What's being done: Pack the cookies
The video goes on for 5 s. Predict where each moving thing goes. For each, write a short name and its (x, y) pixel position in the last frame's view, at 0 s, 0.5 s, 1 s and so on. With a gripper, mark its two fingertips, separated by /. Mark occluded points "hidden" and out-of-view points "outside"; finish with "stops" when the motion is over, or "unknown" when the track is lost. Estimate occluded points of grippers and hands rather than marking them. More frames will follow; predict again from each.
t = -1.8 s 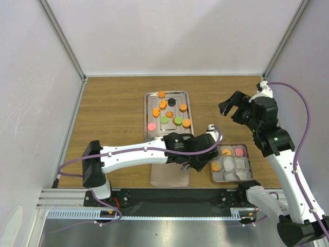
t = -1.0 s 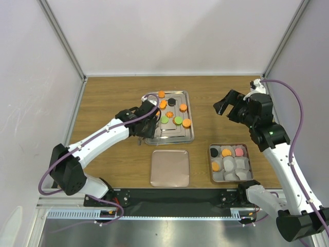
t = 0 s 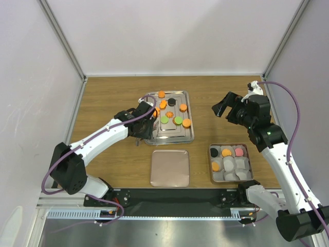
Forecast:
metal tongs: (145, 134) (145, 136) (146, 137) (146, 138) (151, 135) (171, 136) (199, 151) (214, 166) (218, 168) (218, 167) (215, 164)
pink round cookie: hidden (153, 126) (154, 126) (155, 127) (161, 123) (184, 124) (215, 140) (230, 160) (232, 162) (230, 163) (228, 164)
robot's left gripper: (139, 135)/(148, 137) (141, 137)/(148, 138) (142, 139)/(150, 141) (142, 139)/(149, 141) (146, 137)/(151, 138) (167, 135)/(172, 137) (198, 154)/(202, 159) (208, 168)/(212, 173) (210, 167)/(215, 172) (209, 165)/(214, 171) (210, 163)/(216, 170)
robot's right gripper: (213, 107)/(229, 113) (213, 107)/(229, 113) (214, 107)/(229, 113) (214, 107)/(229, 113) (214, 107)/(230, 113) (217, 105)/(233, 111) (224, 101)/(241, 108) stops

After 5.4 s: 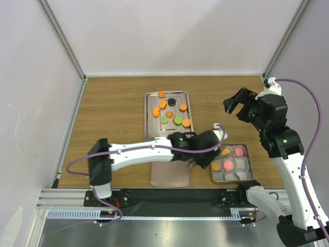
metal tongs: (208, 156) (165, 123) (156, 125) (157, 127) (158, 127) (158, 127) (158, 125) (173, 131) (201, 150) (215, 159) (227, 166)
green round cookie: (164, 120) hidden (164, 120) (164, 120) (164, 120) (164, 119) (166, 117) (185, 121) (218, 142) (232, 153) (244, 162)
robot's left gripper: (203, 156)/(209, 162) (158, 126)/(167, 128) (148, 126)/(157, 128) (150, 128)/(158, 130) (150, 129)/(159, 131) (152, 130)/(158, 132) (152, 129)/(157, 130) (169, 131)/(174, 134) (196, 151)/(200, 155) (217, 164)/(221, 169) (220, 166)/(224, 171)
robot's right gripper: (225, 101)/(243, 108) (223, 101)/(240, 108) (218, 104)/(234, 109) (218, 105)/(235, 110) (218, 105)/(235, 110) (218, 105)/(235, 110) (218, 105)/(235, 110) (218, 104)/(235, 110) (224, 98)/(241, 105) (230, 98)/(248, 106) (231, 98)/(250, 106)

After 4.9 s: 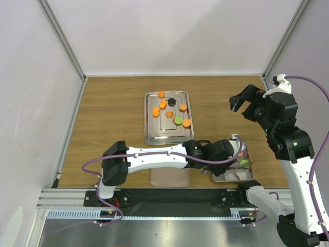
metal tongs: (227, 166) (228, 165) (227, 164) (227, 162) (226, 163) (223, 161) (213, 153) (175, 125) (162, 124) stops
robot's left gripper: (220, 166)/(224, 171) (220, 165)/(224, 170) (219, 163)/(224, 168) (219, 161)/(224, 167) (217, 162)/(223, 168) (216, 162)/(222, 169) (211, 156)/(217, 163) (170, 126)/(178, 128) (153, 124)/(161, 125) (156, 126)/(164, 127) (156, 128)/(164, 129)
robot's right gripper: (231, 98)/(250, 106) (231, 98)/(249, 106) (230, 98)/(248, 106) (228, 98)/(246, 106) (227, 99)/(246, 106) (227, 99)/(246, 106) (229, 99)/(247, 106) (223, 98)/(241, 104) (214, 102)/(231, 107) stops

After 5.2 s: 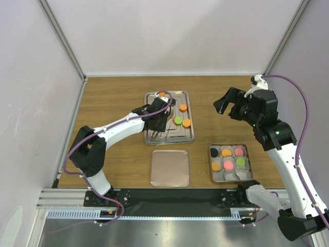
metal tongs: (162, 125) (162, 124) (161, 124) (167, 127) (184, 145) (195, 164) (198, 169) (200, 172) stops
orange flower-shaped cookie: (170, 114) (169, 114) (169, 112) (178, 115) (202, 133) (216, 158) (219, 166) (220, 171) (220, 173) (219, 174) (218, 177)
robot's left gripper: (157, 128)/(163, 129) (156, 127)/(162, 128) (156, 126)/(161, 127) (160, 126)/(166, 128) (178, 145)/(183, 148) (188, 163)/(193, 168) (191, 169)/(194, 175) (193, 172)/(197, 178) stops
robot's right gripper: (215, 103)/(232, 108) (215, 103)/(232, 108) (215, 103)/(232, 108) (215, 103)/(233, 107) (219, 102)/(237, 107) (222, 102)/(240, 107) (224, 102)/(242, 107) (225, 103)/(243, 108) stops

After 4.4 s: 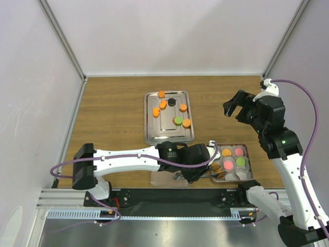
metal tongs: (201, 173) (201, 173) (194, 157) (175, 130) (169, 125) (169, 126) stops
robot's left gripper: (193, 173)/(197, 179) (193, 173)/(197, 180) (192, 165)/(197, 172) (165, 124)/(172, 127) (162, 127)/(169, 130) (162, 126)/(169, 130) (163, 127)/(170, 130) stops

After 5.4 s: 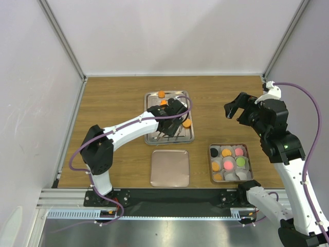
metal tongs: (169, 128) (169, 127) (169, 127) (169, 126) (166, 125) (185, 143) (203, 160) (210, 171) (211, 173) stops
green round cookie: hidden hidden hidden hidden hidden hidden (225, 155) (231, 169) (230, 173) (229, 174) (229, 175)
robot's left gripper: (163, 129)/(170, 133) (164, 127)/(171, 131) (164, 127)/(171, 130) (164, 127)/(169, 130) (161, 125)/(167, 128) (178, 137)/(183, 142) (197, 159)/(201, 165) (203, 171)/(207, 177) (204, 173)/(207, 179) stops
robot's right gripper: (226, 105)/(245, 110) (226, 105)/(245, 110) (226, 105)/(245, 111) (226, 105)/(245, 111) (226, 105)/(244, 111) (225, 103)/(244, 109) (231, 102)/(250, 109) (231, 103)/(251, 110) stops

